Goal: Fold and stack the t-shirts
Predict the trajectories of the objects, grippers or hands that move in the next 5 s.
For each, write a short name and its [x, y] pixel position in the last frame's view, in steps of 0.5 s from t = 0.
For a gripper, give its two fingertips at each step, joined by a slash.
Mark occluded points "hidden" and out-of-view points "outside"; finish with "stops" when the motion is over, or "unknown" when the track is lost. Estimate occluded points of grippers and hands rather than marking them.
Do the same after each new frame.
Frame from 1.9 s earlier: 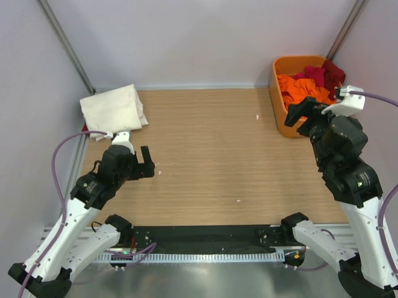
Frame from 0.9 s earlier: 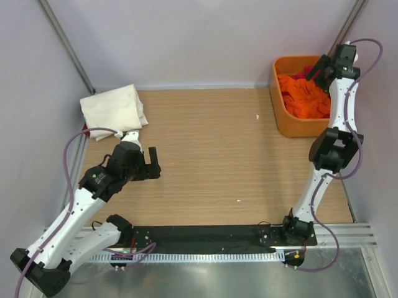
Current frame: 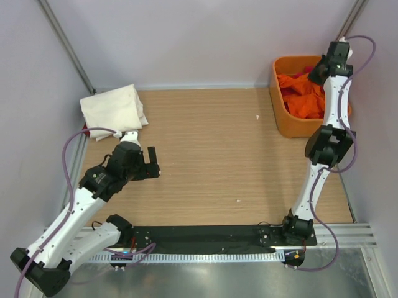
orange t-shirt: [305, 96] [263, 134] [229, 166] [231, 165] [231, 165] [231, 165] [231, 162] [231, 159] [231, 160] [232, 161] [216, 156]
robot's left gripper: [135, 170]/[158, 168] [133, 170]/[156, 167] [128, 168]/[152, 164] [149, 179]/[170, 175] [136, 162]/[160, 160] [126, 166]/[151, 163] [128, 167]/[152, 164] [150, 162]/[171, 160] [185, 152]/[202, 150] [204, 146]/[205, 145] [189, 135]/[189, 135]
robot's right gripper: [310, 77]/[310, 78] outside/[363, 0] [264, 150]/[283, 162] [257, 164]/[274, 173] [200, 193]/[217, 189] [191, 197]/[202, 194] [202, 196]/[202, 196] [228, 192]/[228, 192] [249, 195]/[249, 195] [253, 195]/[253, 195] [256, 180]/[256, 180]

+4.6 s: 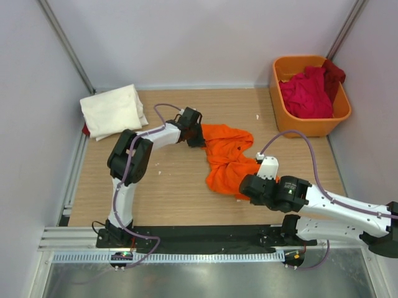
orange t-shirt: [232, 161] [209, 155] [203, 167] [220, 175] [224, 176] [225, 176] [222, 175] [213, 170] [204, 164] [192, 162] [213, 154]
robot's left gripper: [205, 145]/[205, 145] [173, 120]/[173, 120] [113, 127]/[113, 127] [161, 139]/[175, 139] [180, 171]/[196, 171] [194, 192]/[208, 194] [206, 199]/[206, 199] [175, 134]/[175, 134] [96, 112]/[96, 112] [60, 114]/[60, 114] [146, 84]/[146, 84]
robot's right gripper: [254, 195]/[254, 195] [260, 163]/[260, 163] [303, 131]/[304, 131] [275, 146]/[276, 146] [269, 159]/[269, 159] [266, 165]/[266, 165] [268, 166]/[268, 166] [271, 154]/[272, 154] [334, 117]/[334, 117] [328, 114]/[328, 114] [277, 75]/[278, 75]

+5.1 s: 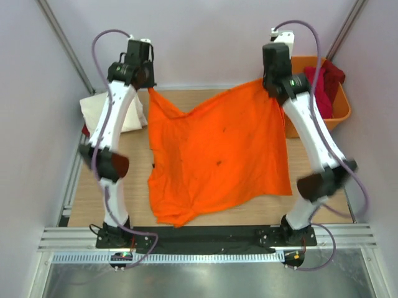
orange t-shirt: [218, 152] [217, 147] [217, 147] [216, 148] [210, 154] [210, 157] stops
robot's left gripper: [148, 83]/[150, 83] [146, 105]/[165, 102] [164, 155]/[182, 152] [168, 168]/[186, 164] [149, 179]/[167, 172] [138, 165]/[158, 161] [125, 169]/[145, 165] [123, 168]/[142, 164] stops
robot's right gripper: [277, 74]/[277, 74] [254, 93]/[275, 96] [236, 132]/[257, 135] [237, 164]/[256, 167] [229, 172]/[249, 174] [215, 153]/[236, 154] [177, 114]/[189, 111] [176, 108]/[187, 106] [178, 114]/[188, 112] [190, 107]/[193, 106] [204, 93]/[221, 93]

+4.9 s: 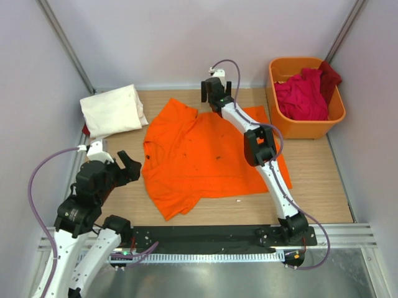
orange t-shirt: [210, 157] [210, 157] [210, 157] [210, 151] [210, 140] [210, 140] [210, 140] [210, 140] [210, 140] [210, 143] [210, 151]
robot's left gripper: [121, 168]/[140, 163] [134, 168]/[150, 163] [157, 181]/[172, 176] [162, 168]/[177, 163] [156, 151]/[171, 146] [132, 154]/[152, 150] [130, 171]/[149, 167] stops
robot's right gripper: [205, 95]/[223, 95] [195, 103]/[217, 102] [227, 170]/[247, 172] [230, 178]/[251, 180] [230, 154]/[250, 157] [197, 187]/[211, 185] [178, 192]/[193, 188] [179, 183]/[190, 181] [188, 179]/[189, 178] [189, 177]/[190, 177] [198, 187]/[219, 180]

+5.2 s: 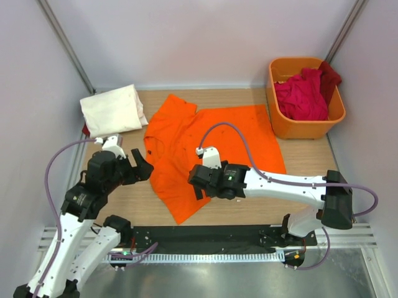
robot's left gripper: [134, 170]/[153, 166] [154, 167]/[171, 162] [160, 172]/[176, 166] [142, 180]/[160, 174] [148, 185]/[167, 178] [165, 221]/[183, 217] [178, 223]/[184, 222] [174, 207]/[174, 207] [162, 199]/[163, 199] [165, 198]/[165, 198] [166, 197]/[166, 197]
robot's right gripper: [200, 190]/[222, 184] [220, 162]/[240, 163] [231, 152]/[250, 154] [238, 166]/[257, 169] [238, 146]/[259, 149] [258, 152]/[278, 159] [262, 161]/[282, 168] [260, 180]/[278, 192] [272, 185]/[286, 201] [289, 187]/[295, 199] [285, 190]/[289, 198]

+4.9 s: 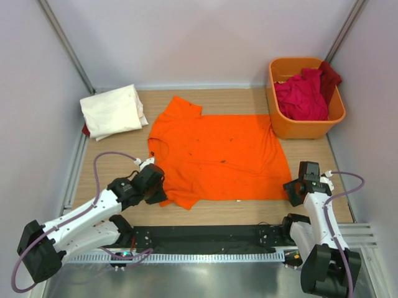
orange t-shirt: [214, 156] [214, 156] [210, 155] [206, 162] [206, 159] [206, 156] stops
robot's left gripper: [166, 197]/[166, 197] [164, 197]/[164, 197] [149, 203]/[149, 203] [144, 205]/[144, 205] [156, 179]/[156, 179] [152, 156]/[152, 156] [153, 156]/[153, 156] [136, 139]/[154, 139] [145, 175]/[158, 171] [147, 179]/[158, 175] [142, 176]/[152, 174]
robot's right gripper: [285, 191]/[290, 200] [286, 192]/[286, 192] [287, 181]/[287, 181] [282, 188]/[282, 188] [280, 176]/[280, 176] [278, 169]/[279, 169] [277, 167]/[277, 168] [277, 135]/[293, 149] [256, 155]/[272, 166] [249, 168]/[265, 178] [256, 163]/[271, 176]

